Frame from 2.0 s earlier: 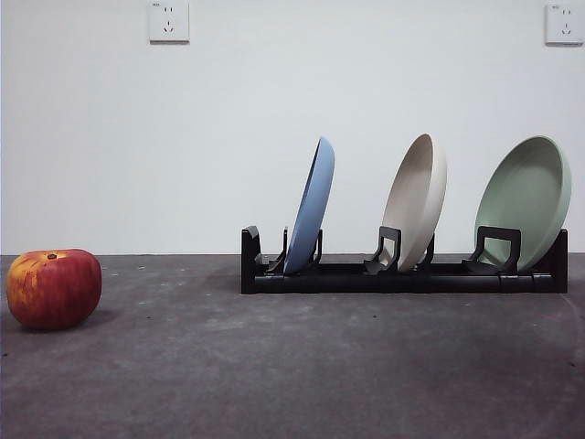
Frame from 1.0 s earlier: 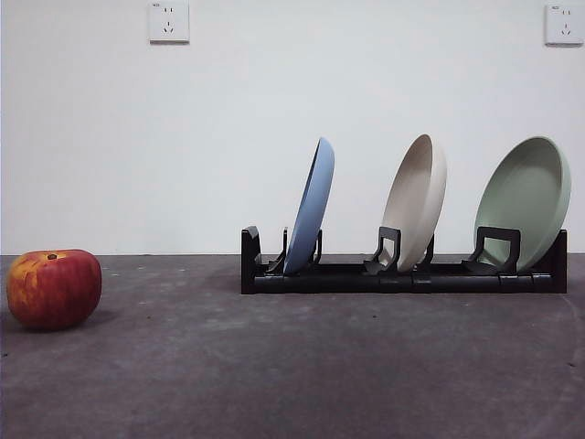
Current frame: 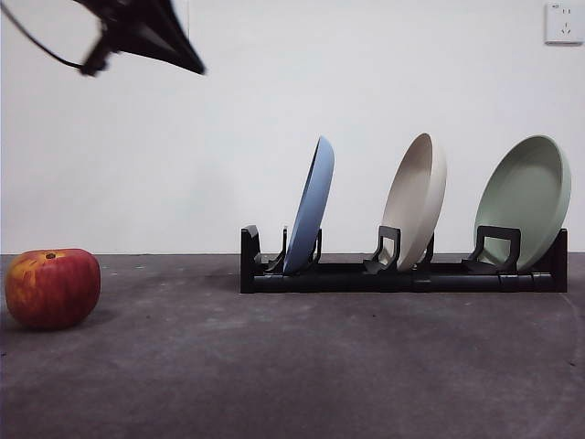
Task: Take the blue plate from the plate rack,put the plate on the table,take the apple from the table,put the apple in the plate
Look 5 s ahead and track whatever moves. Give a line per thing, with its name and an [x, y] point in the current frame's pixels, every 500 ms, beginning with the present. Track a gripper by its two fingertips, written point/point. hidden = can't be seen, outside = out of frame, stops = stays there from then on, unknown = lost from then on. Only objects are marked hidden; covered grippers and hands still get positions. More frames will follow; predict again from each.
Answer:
blue plate: [309, 206] [309, 206] [309, 206] [309, 206] [307, 206] [305, 200] [292, 100] [274, 47] [241, 24] [220, 138] [218, 302]
left gripper: [203, 74]/[206, 69] [273, 102]/[296, 77] [295, 150]/[330, 119] [311, 164]/[340, 147] [314, 156]/[337, 154] [298, 138]/[318, 141] [275, 27]/[299, 31] outside outside outside [254, 307]/[258, 326]

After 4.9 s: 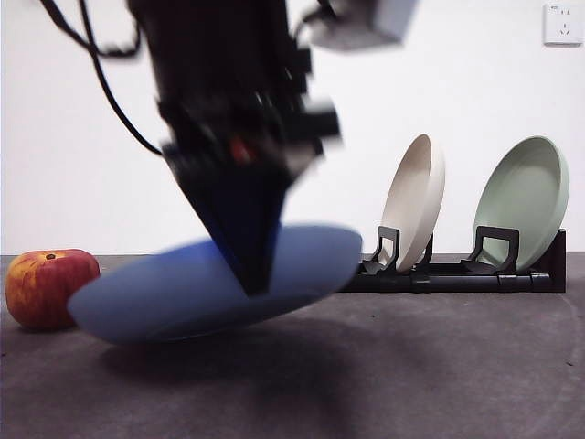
blue plate: [216, 284] [223, 347] stops
red apple: [53, 289] [53, 289] [53, 289] [53, 289] [53, 289] [53, 289] [47, 290] [41, 249] [65, 193] [159, 224] [233, 274]
left gripper: [252, 276]/[256, 294] [258, 376]/[263, 398] [209, 175]/[271, 158] outside outside outside outside outside outside outside outside
right gripper: outside outside [516, 65]/[569, 110] [266, 1]/[329, 87] [74, 58]/[175, 123] [21, 187]/[122, 218] [0, 273]/[95, 291] [0, 255]/[87, 268] [22, 211]/[114, 214] [112, 250]/[212, 245] [189, 302]/[281, 296]

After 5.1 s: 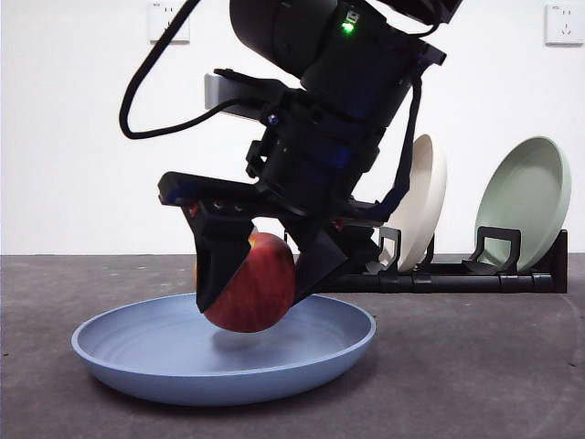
red apple: [245, 283] [242, 302] [247, 301] [244, 302] stops
right gripper: [202, 311]/[292, 305] [174, 304]/[292, 301] [161, 128]/[282, 163] outside outside outside outside outside outside outside outside

